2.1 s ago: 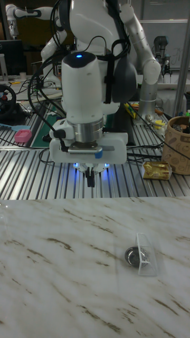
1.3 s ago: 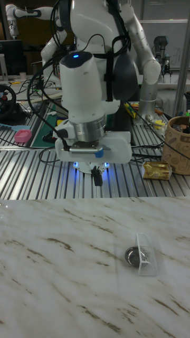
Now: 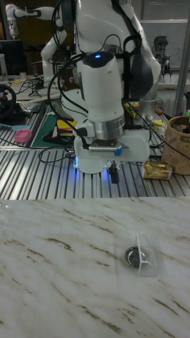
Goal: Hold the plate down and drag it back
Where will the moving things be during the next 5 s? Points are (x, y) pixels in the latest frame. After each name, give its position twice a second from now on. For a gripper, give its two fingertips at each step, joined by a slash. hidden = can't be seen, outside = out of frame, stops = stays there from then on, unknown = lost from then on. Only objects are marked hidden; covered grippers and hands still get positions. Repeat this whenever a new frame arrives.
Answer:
black two-finger gripper: (113, 183)/(117, 183) (114, 184)/(117, 184) (114, 184)/(117, 185) (114, 185)/(118, 185) (115, 185)/(118, 186) (115, 185)/(118, 186) (115, 185)/(118, 186) (115, 185)/(118, 186) (117, 184)/(120, 185) stops

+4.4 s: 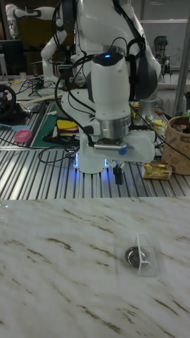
black two-finger gripper: (118, 184)/(121, 184) (118, 184)/(121, 184) (118, 184)/(121, 184) (115, 187)/(118, 188) (110, 194)/(114, 194) (105, 200)/(109, 201) (104, 203)/(107, 204) (104, 205)/(107, 206) (104, 206)/(107, 207) (108, 213)/(111, 214) (114, 224)/(117, 224)

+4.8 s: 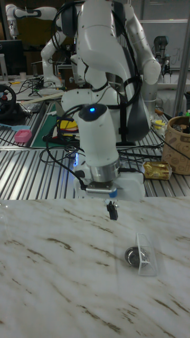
small round steel dish: (137, 257) (137, 257) (137, 257) (137, 257) (137, 257) (137, 257) (137, 257) (137, 258) (137, 259) (137, 260) (133, 260)
black two-finger gripper: (112, 219)/(115, 220) (116, 231)/(119, 231) (120, 242)/(123, 243) (123, 250)/(127, 250) (125, 252)/(128, 252) (127, 254)/(130, 254) (130, 256)/(133, 256) (131, 258)/(134, 258) (130, 260)/(133, 260) (129, 262)/(132, 262) (122, 261)/(125, 261)

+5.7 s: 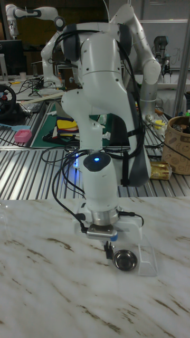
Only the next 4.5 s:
small round steel dish: (125, 260) (125, 260) (125, 260) (125, 260) (123, 261) (121, 261) (119, 261) (116, 262) (113, 262) (110, 262)
black two-finger gripper: (108, 259)/(111, 259) (111, 256)/(115, 257) (116, 255)/(119, 256) (121, 257)/(124, 257) (118, 259)/(121, 260) (115, 262)/(118, 262) (111, 264)/(115, 265) (105, 257)/(108, 257) (99, 250)/(102, 250) (94, 244)/(97, 244)

